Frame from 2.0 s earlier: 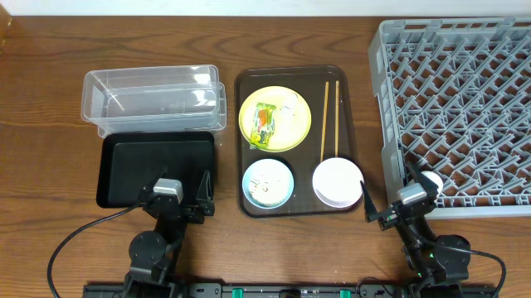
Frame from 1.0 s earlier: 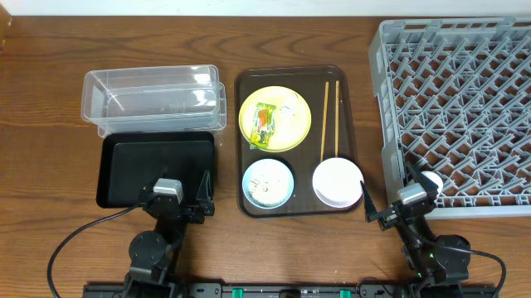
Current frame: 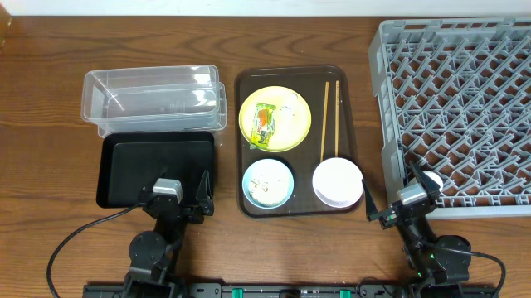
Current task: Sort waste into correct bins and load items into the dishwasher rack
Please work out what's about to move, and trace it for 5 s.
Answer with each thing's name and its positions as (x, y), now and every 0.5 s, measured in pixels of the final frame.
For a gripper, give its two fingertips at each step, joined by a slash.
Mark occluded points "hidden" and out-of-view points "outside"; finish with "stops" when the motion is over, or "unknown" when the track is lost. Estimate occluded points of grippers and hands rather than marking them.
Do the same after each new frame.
light blue bowl: (268, 183) (268, 183) (268, 183) (268, 183) (268, 183) (268, 183) (268, 183) (254, 176) (219, 160) (188, 144) (183, 140)
leftover rice: (268, 185) (268, 185) (268, 185) (268, 185) (268, 185) (268, 185) (268, 185) (253, 179) (217, 164) (182, 151) (174, 158)
robot's left gripper: (168, 162)/(209, 170) (168, 161)/(209, 169) (164, 154)/(206, 164) (173, 128)/(218, 138) (215, 146)/(252, 152) (279, 175)/(302, 183) (295, 179)/(308, 183) (300, 186)/(301, 186) (273, 155)/(273, 155) (200, 121)/(201, 121) (173, 118)/(173, 117)
robot's right gripper: (364, 181)/(408, 163) (351, 191)/(391, 166) (359, 176)/(400, 151) (352, 130)/(389, 117) (359, 120)/(394, 121) (363, 122)/(398, 128) stops

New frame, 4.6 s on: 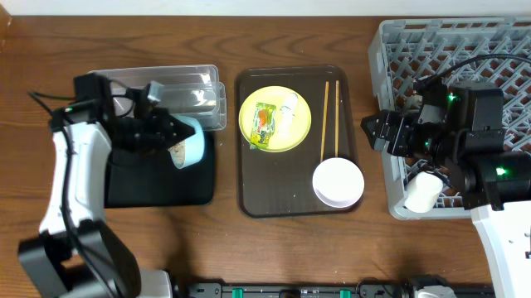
light blue bowl: (186, 142) (183, 140) (180, 140) (182, 147) (184, 153) (198, 162) (238, 166) (266, 177) stops
leftover rice: (177, 150) (174, 159) (172, 167) stops
robot's left gripper: (193, 120)/(193, 119) (169, 115)/(169, 115) (169, 119)/(169, 118) (170, 123)/(170, 123) (175, 131)/(175, 131) (217, 149)/(218, 149) (281, 160)/(283, 161) (298, 176)/(305, 178) (297, 156)/(322, 163) (270, 115)/(295, 121) (260, 106)/(280, 112)
robot's right gripper: (364, 122)/(396, 128) (363, 122)/(396, 128) (363, 123)/(396, 129) (363, 123)/(396, 130) (363, 123)/(397, 130) (362, 123)/(397, 129) (364, 125)/(400, 132) (367, 128)/(404, 136) (371, 126)/(411, 138) (368, 127)/(407, 138) (367, 127)/(406, 139)

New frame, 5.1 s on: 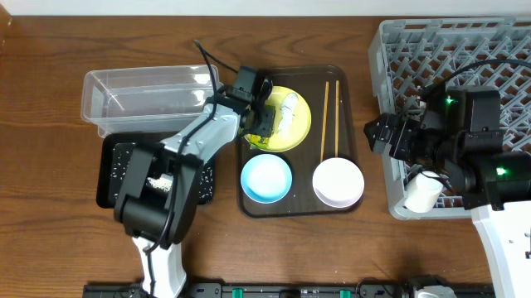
green snack wrapper: (263, 126) (252, 96) (204, 74) (185, 92) (175, 102) (176, 102) (174, 102) (172, 103) stops
crumpled white tissue: (287, 114) (287, 114) (287, 114) hidden hidden hidden hidden (200, 101) stops
robot's left gripper: (261, 110)/(278, 115) (269, 105)/(269, 106) (194, 61)/(201, 61) (245, 71)/(265, 75) (291, 115)/(300, 120) (263, 73)/(264, 73) (172, 74)/(200, 73) (164, 76)/(206, 78) (150, 95)/(197, 98) (127, 112)/(178, 115) (139, 145)/(185, 148)

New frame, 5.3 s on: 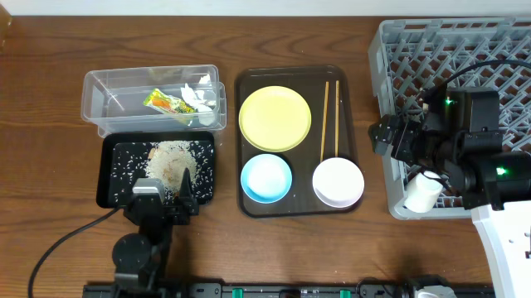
wooden chopstick: (337, 121) (337, 121) (337, 121) (337, 121) (337, 121) (337, 121) (337, 121) (357, 112) (385, 101) (403, 93) hidden
robot's right gripper: (371, 129)/(412, 142) (371, 130)/(412, 142) (371, 130)/(411, 142) (341, 151)/(370, 155) (344, 171)/(367, 172) (327, 138)/(350, 137) (331, 123)/(346, 124) (340, 128)/(340, 128) (403, 85)/(403, 85) (388, 103)/(407, 100) (314, 114)/(330, 111)

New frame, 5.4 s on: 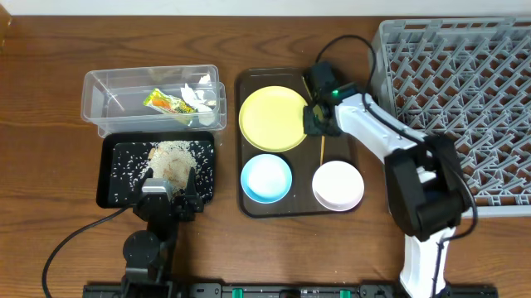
wooden chopstick: (324, 123) (362, 102) (400, 81) (405, 87) (402, 100) (400, 113) (399, 116) (399, 116) hidden (399, 116) (399, 116)
pale pink bowl: (338, 185) (338, 185) (338, 185) (338, 185) (338, 185) (338, 185) (336, 184) (332, 171) (371, 137) (466, 118) (478, 105)
robot's right gripper: (316, 127)/(325, 127) (334, 127)/(334, 127) (395, 87)/(395, 87) (420, 97)/(420, 97) (395, 105)/(411, 105) (334, 151)/(353, 143) (350, 178)/(354, 177) (350, 172)/(350, 172) (413, 118)/(413, 118) (512, 116)/(512, 116) (481, 107)/(481, 107)

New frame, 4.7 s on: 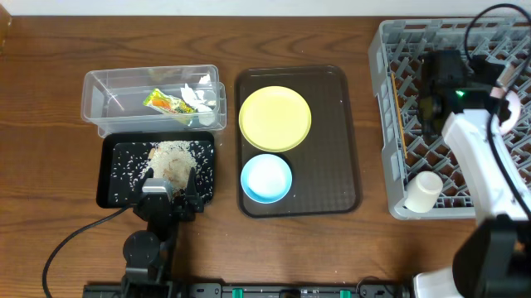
light blue bowl: (266, 178) (266, 178) (266, 178) (266, 178) (270, 179) (273, 180) (276, 180) (310, 152) (393, 125) (494, 111) (464, 114)
pale pink bowl: (504, 110) (460, 102) (438, 103) (420, 121) (413, 131) stops
robot's right gripper: (506, 112)/(506, 112) (466, 104)/(466, 104) (446, 105)/(446, 105) (380, 120)/(399, 114) (274, 172)/(289, 168) (276, 178)/(289, 174) (294, 172)/(306, 168) (313, 168)/(313, 168) (486, 110)/(486, 110) (502, 115)/(502, 115) (467, 111)/(467, 111)

